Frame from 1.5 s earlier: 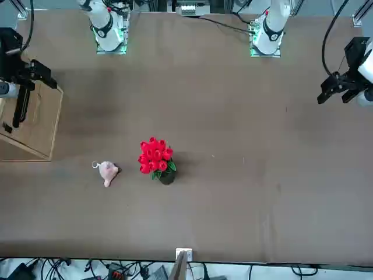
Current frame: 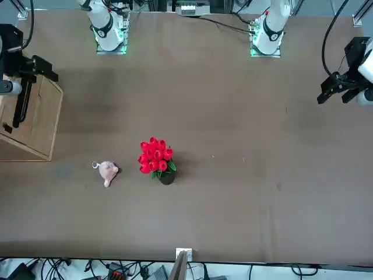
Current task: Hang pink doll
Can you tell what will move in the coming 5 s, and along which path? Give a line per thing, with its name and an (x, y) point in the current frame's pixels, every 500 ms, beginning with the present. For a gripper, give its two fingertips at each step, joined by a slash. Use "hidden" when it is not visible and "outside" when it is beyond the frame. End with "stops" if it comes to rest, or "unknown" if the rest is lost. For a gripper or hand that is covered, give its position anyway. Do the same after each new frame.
left gripper: (57, 81)/(34, 82) (72, 113)/(58, 102) (86, 145)/(83, 122) (105, 160)/(109, 139) (108, 171)/(113, 155) (110, 177)/(116, 161) (113, 179)/(118, 165) (114, 178)/(116, 168) (113, 178)/(114, 170) (111, 178)/(112, 170) (107, 179)/(109, 171)

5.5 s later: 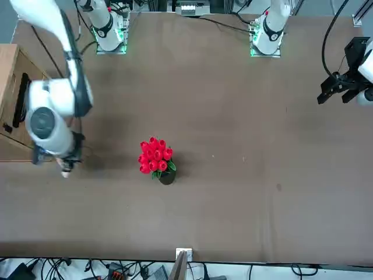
pink plush doll: (65, 163) (33, 142) (32, 135) (31, 135) (29, 139) (30, 140) (30, 139) (30, 138) (30, 140) stops
left gripper: (68, 171)/(71, 162) (28, 150)/(36, 141) (21, 143)/(31, 133) (18, 144)/(29, 134) (15, 148)/(27, 138) (16, 148)/(27, 138) (17, 146)/(28, 137) (17, 144)/(28, 135) (17, 145)/(28, 137) stops

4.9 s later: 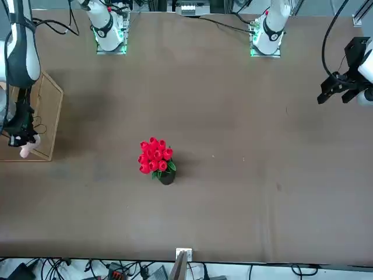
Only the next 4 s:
left gripper: (17, 146)/(28, 138) (20, 146)/(30, 139) (24, 149)/(34, 133) (26, 146)/(30, 123) (33, 132)/(23, 124) (42, 111)/(22, 110) (44, 103)/(21, 103) (50, 94)/(27, 91) (54, 90)/(30, 88)

